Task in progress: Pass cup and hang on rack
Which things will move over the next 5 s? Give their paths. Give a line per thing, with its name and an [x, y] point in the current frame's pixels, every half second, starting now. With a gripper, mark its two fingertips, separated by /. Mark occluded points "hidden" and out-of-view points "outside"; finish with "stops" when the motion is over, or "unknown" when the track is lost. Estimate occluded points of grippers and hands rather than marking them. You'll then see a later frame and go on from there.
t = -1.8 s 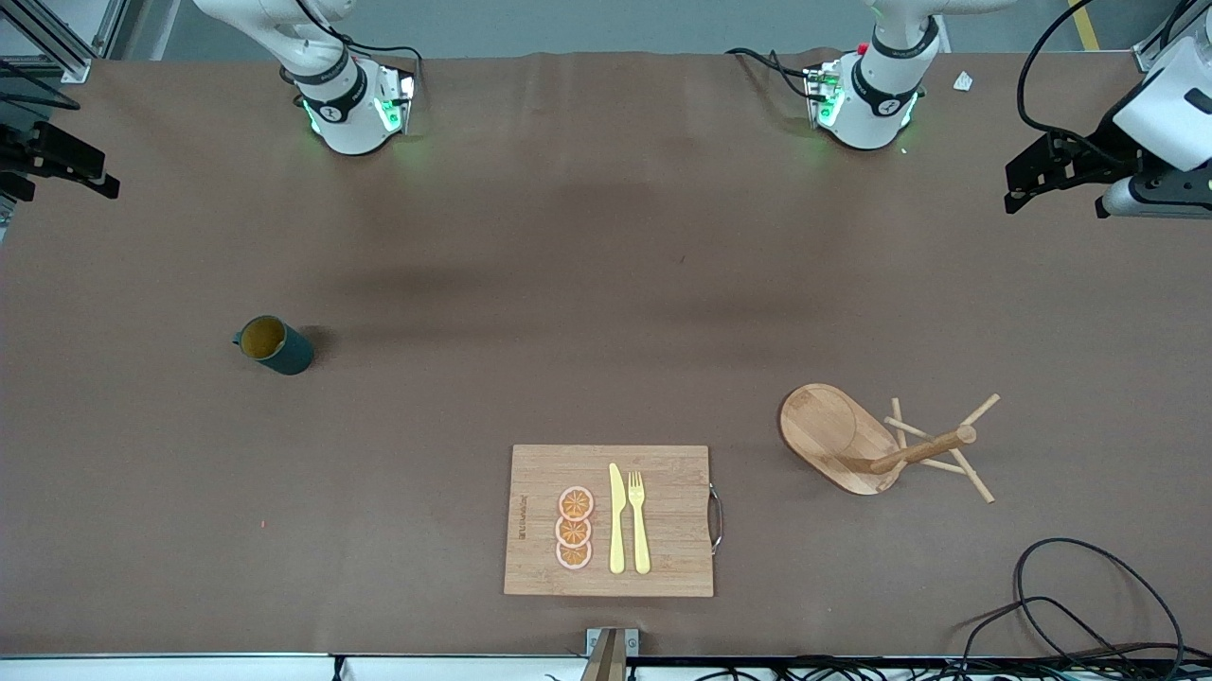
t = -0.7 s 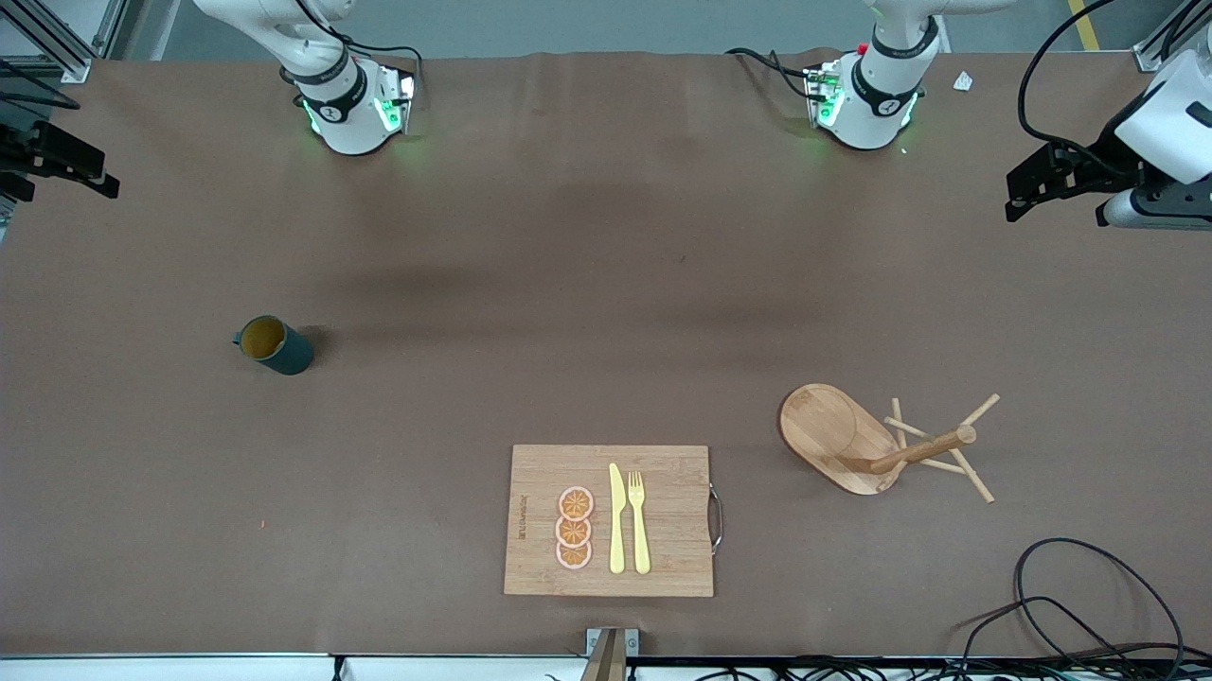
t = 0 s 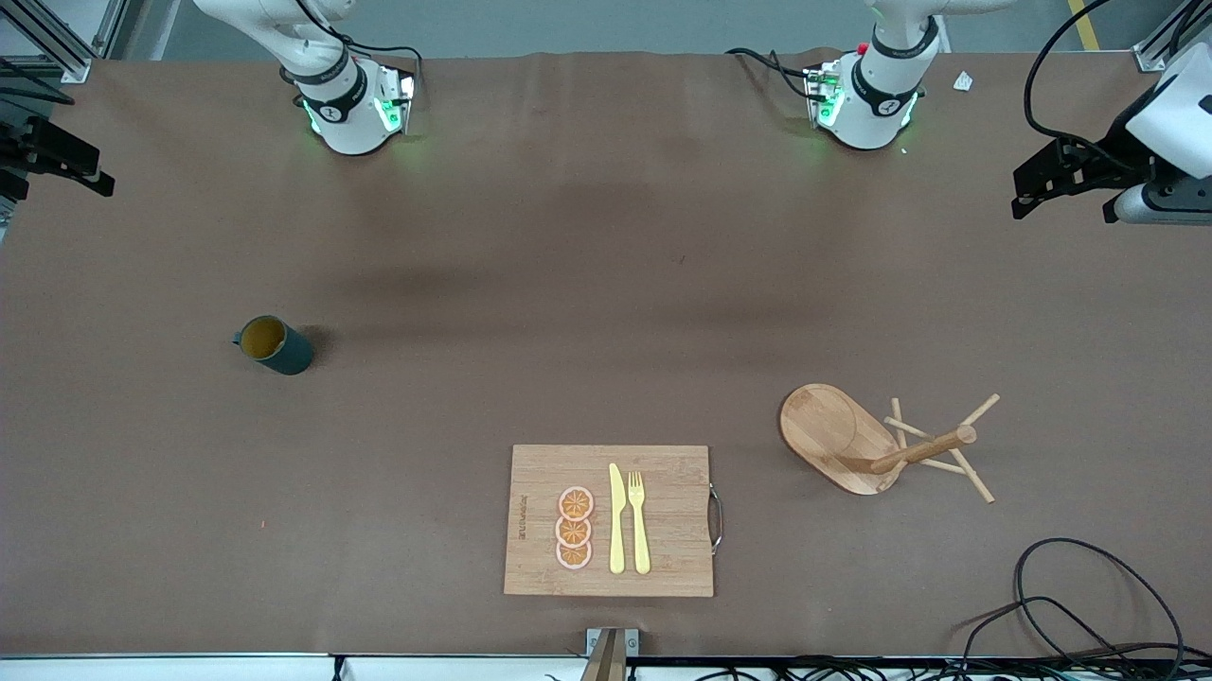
dark teal cup: [275, 344] [275, 344] [275, 344] [275, 344] [322, 338] [393, 329] [464, 319] [540, 320] [598, 326] stops
robot's left gripper: [1017, 213]/[1102, 216] [1019, 213]/[1104, 216] [1019, 213]/[1104, 216] [1020, 213]/[1104, 216] [1020, 213]/[1105, 216] [1021, 212]/[1105, 215] [1028, 208]/[1113, 210] [1031, 216]/[1116, 217] [1007, 245]/[1088, 248] [950, 284]/[1026, 280] [862, 319]/[932, 306]
robot's right gripper: [28, 191]/[109, 188] [52, 234]/[127, 231] [117, 342]/[177, 326] [201, 357]/[250, 338] [246, 354]/[274, 338] [267, 342]/[269, 341] [409, 321]/[412, 320] [538, 309]/[540, 309] [580, 319]/[582, 319] [568, 318]/[596, 324] [533, 315]/[586, 323]

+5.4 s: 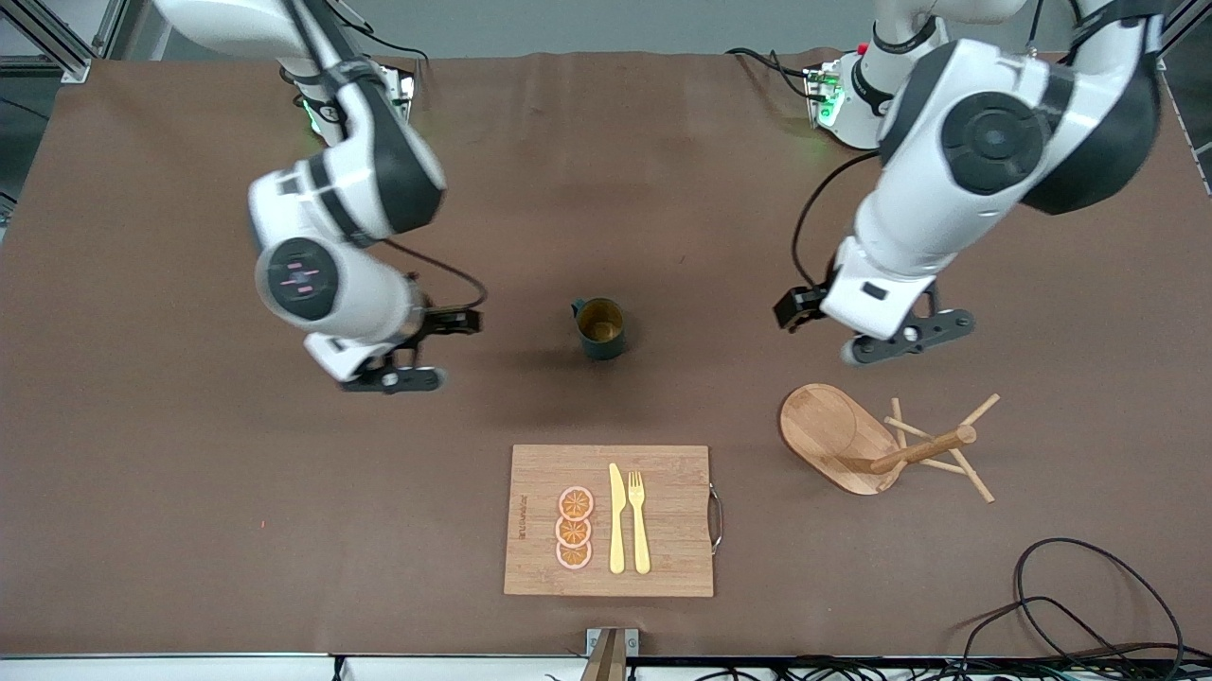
robot's left gripper: [792, 326]/[857, 308] [694, 323]/[753, 299] [637, 311]/[692, 284] [596, 293]/[643, 261] [567, 296]/[605, 266] [568, 300]/[598, 273] [579, 311]/[607, 285] [567, 313]/[595, 287] [577, 323]/[600, 302] [578, 324]/[599, 305] [581, 326]/[597, 311]
robot's right gripper: [406, 329]/[465, 328] [231, 342]/[294, 336] [95, 320]/[164, 314] [72, 310]/[144, 307] [75, 309]/[148, 309] [83, 297]/[156, 297] [69, 266]/[146, 265] [51, 229]/[130, 229] [32, 201]/[112, 202] [18, 187]/[100, 189] [18, 187]/[99, 190]

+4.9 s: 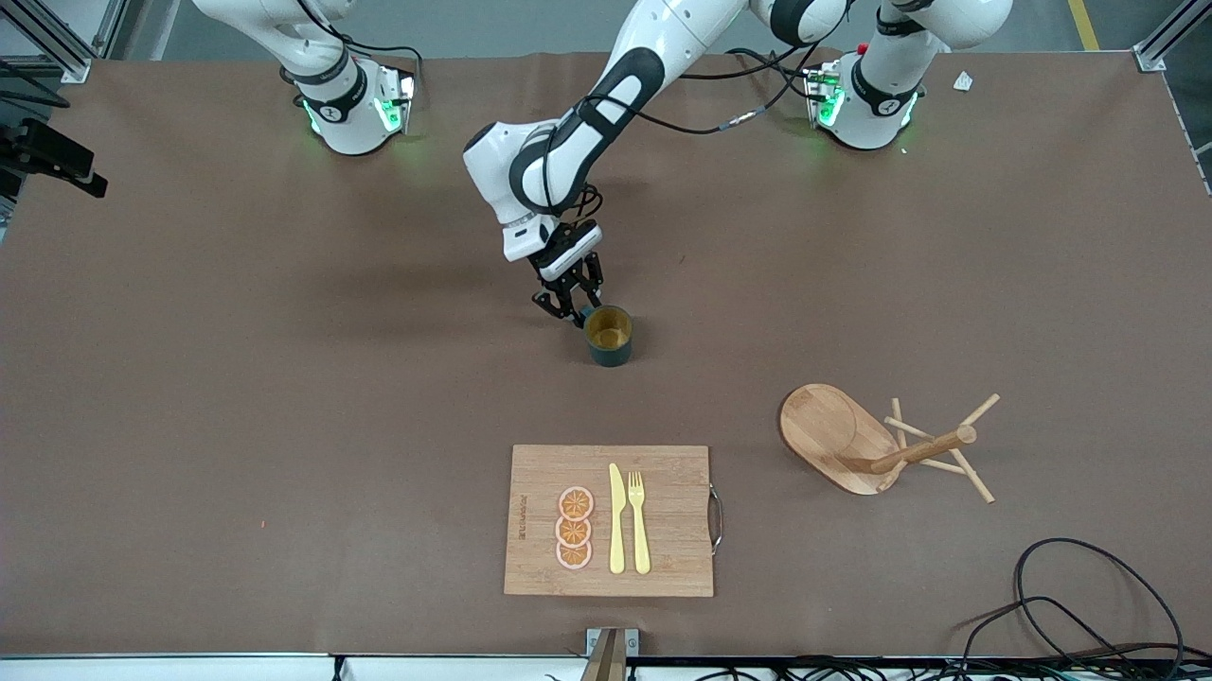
dark teal cup: [608, 335] [609, 335] [605, 341] [616, 346] [655, 360] [711, 390] [771, 428] [820, 452] [831, 426] [846, 413] [860, 413]
robot's left gripper: [581, 326]/[599, 309] [585, 326]/[593, 319] [581, 331]/[589, 324] [579, 337]/[587, 329] [610, 342]/[616, 331] [662, 377]/[665, 363] [751, 432]/[749, 415] [811, 442]/[809, 425] [848, 414]/[848, 398] [846, 403]/[847, 388] [868, 407]/[869, 392]

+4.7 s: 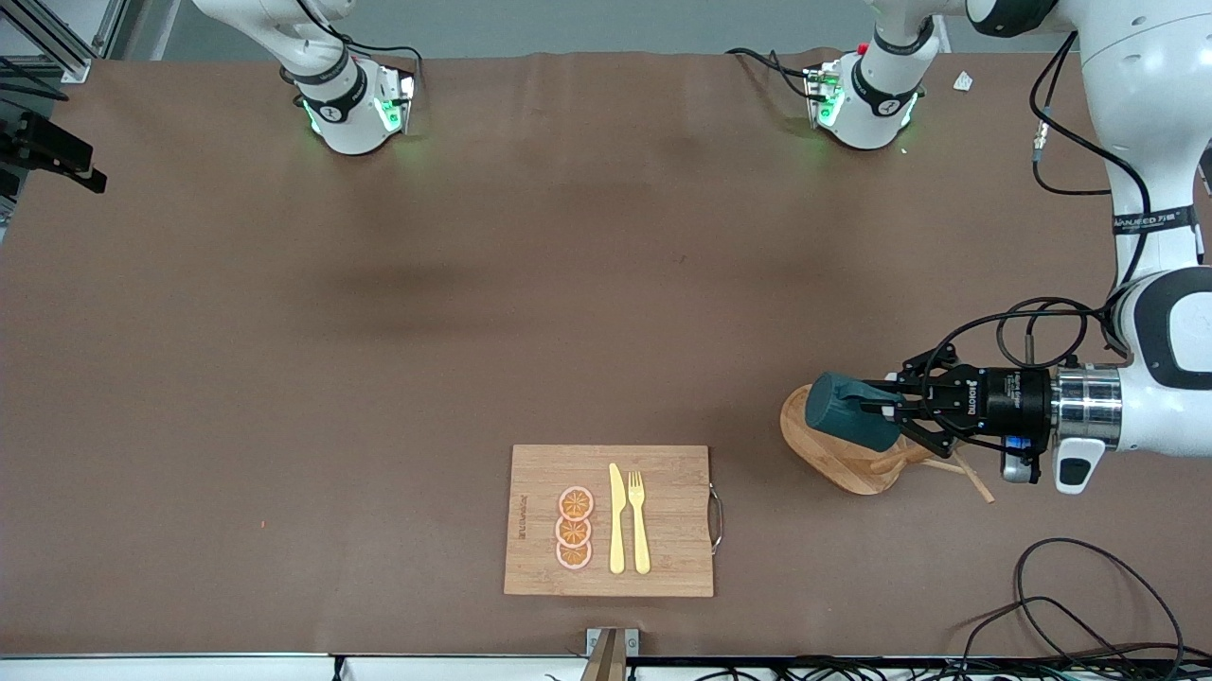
dark teal cup: [854, 411] [865, 415] [875, 420] [883, 424] stops
robot's left gripper: [861, 404]/[863, 389] [877, 411]/[878, 396] [892, 417]/[892, 402] [891, 420]/[891, 405] [892, 422]/[893, 408] [896, 423]/[896, 409] [899, 434]/[899, 401] [913, 448]/[912, 387] [884, 416]/[895, 357] [855, 376]/[909, 348] [919, 354]/[997, 343]

